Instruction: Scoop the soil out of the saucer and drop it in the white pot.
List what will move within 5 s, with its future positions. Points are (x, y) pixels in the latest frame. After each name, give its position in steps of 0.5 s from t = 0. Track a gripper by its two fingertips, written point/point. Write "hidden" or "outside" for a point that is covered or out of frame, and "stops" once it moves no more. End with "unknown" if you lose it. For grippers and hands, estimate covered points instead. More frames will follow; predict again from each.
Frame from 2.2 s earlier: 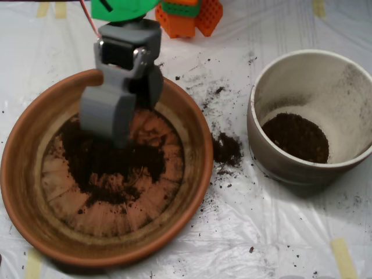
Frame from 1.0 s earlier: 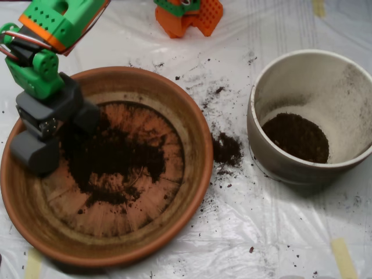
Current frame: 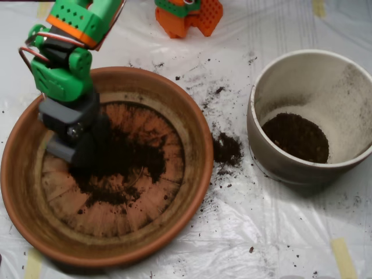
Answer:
gripper: (74, 154)/(74, 154) (85, 164)/(85, 164) (124, 142)/(124, 143) (189, 118)/(189, 118) (273, 80)/(273, 80) (314, 85)/(314, 85) (323, 85)/(337, 87) (323, 79)/outside (222, 87)/(233, 101) (123, 119)/(93, 143) (109, 139)/(77, 171)

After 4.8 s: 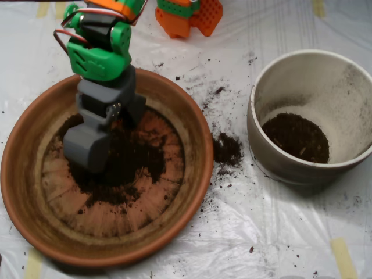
gripper: (114, 135)/(84, 166) (97, 146)/(59, 181) (88, 157)/(70, 176) (92, 157)/(87, 162) (91, 174)/(91, 174) (115, 163)/(115, 163) (159, 130)/(159, 130) (280, 79)/(280, 79) (317, 71)/(346, 73) (310, 73)/outside (272, 61)/(309, 62)

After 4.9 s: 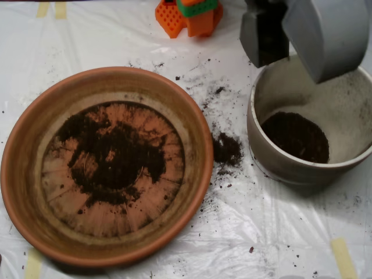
gripper: (289, 66)/(337, 71) (178, 89)/(167, 102) (139, 132)/(118, 173) (126, 147)/(104, 203) (117, 165)/(109, 185) (112, 163)/(108, 173) (100, 167)/(100, 167) (82, 160)/(82, 161) (162, 129)/(162, 129) (279, 83)/(280, 83) (306, 86)/(349, 96)

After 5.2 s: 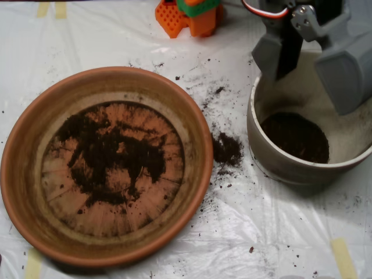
gripper: (305, 84)/(359, 100) (285, 71)/(325, 77) (161, 98)/(142, 112) (120, 133)/(92, 170) (98, 140)/(64, 178) (94, 150)/(82, 165) (100, 146)/(97, 149) (98, 146)/(98, 146) (157, 108)/(157, 108) (252, 61)/(252, 61) (310, 80)/(318, 82)

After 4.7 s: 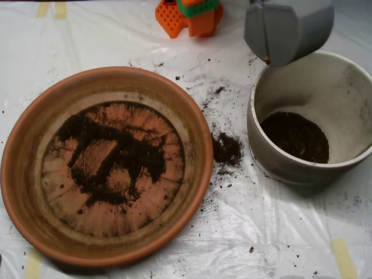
gripper: (296, 55)/(296, 55) (309, 88)/(360, 106) (290, 86)/(335, 104) (181, 90)/(168, 109) (141, 122)/(121, 154) (132, 139)/(115, 180) (126, 152)/(117, 178) (127, 149)/(124, 159) (117, 153)/(116, 160) (118, 152)/(117, 152) (120, 123)/(120, 124)

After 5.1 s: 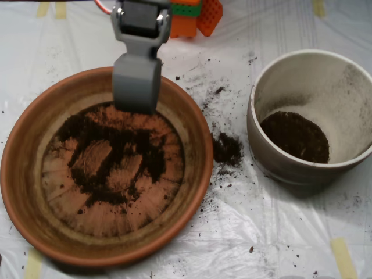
gripper: (132, 110)/(132, 110) (197, 72)/(197, 72) (289, 81)/(290, 81) (316, 93)/(371, 104) (239, 85)/(259, 95) (151, 121)/(152, 152) (146, 130)/(160, 168) (141, 142)/(151, 187) (144, 147)/(160, 191) (136, 142)/(154, 177) (140, 140)/(152, 159)

